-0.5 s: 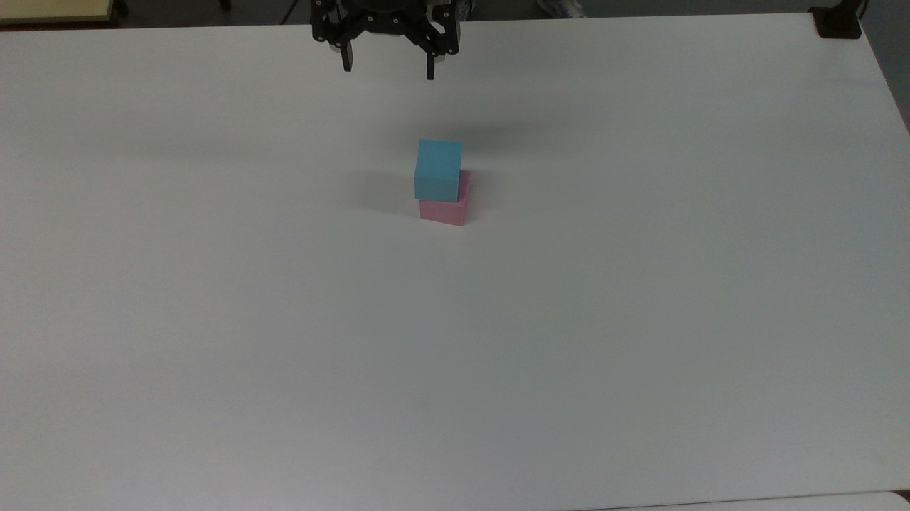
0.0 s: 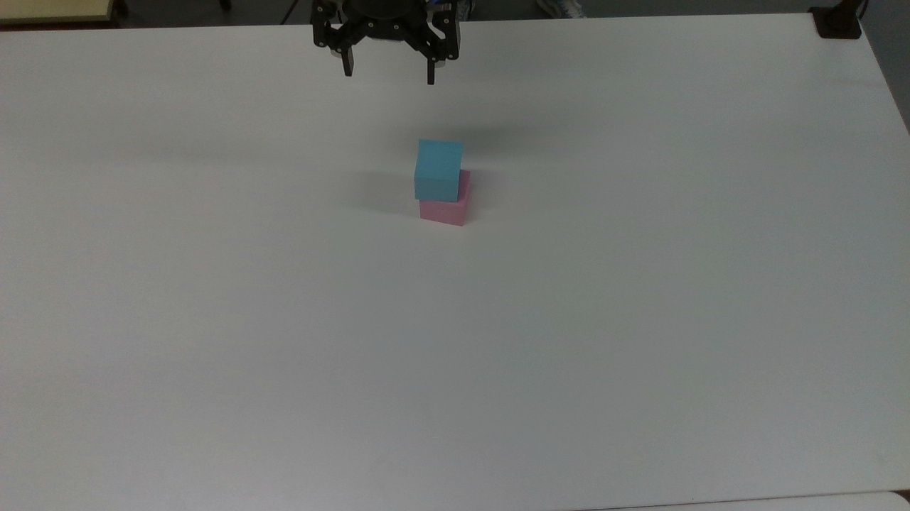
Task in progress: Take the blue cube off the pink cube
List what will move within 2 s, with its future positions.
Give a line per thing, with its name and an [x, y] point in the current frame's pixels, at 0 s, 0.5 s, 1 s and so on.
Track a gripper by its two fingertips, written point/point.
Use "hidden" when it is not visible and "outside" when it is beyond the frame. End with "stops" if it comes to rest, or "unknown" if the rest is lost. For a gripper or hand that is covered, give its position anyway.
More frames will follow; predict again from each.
blue cube: [438, 170] [438, 170] [438, 170] [438, 170] [404, 181]
black robot gripper: [348, 75]/[431, 84] [379, 128]/[455, 132] [406, 161]/[475, 165] [414, 167]/[465, 170] [381, 173]/[428, 180]

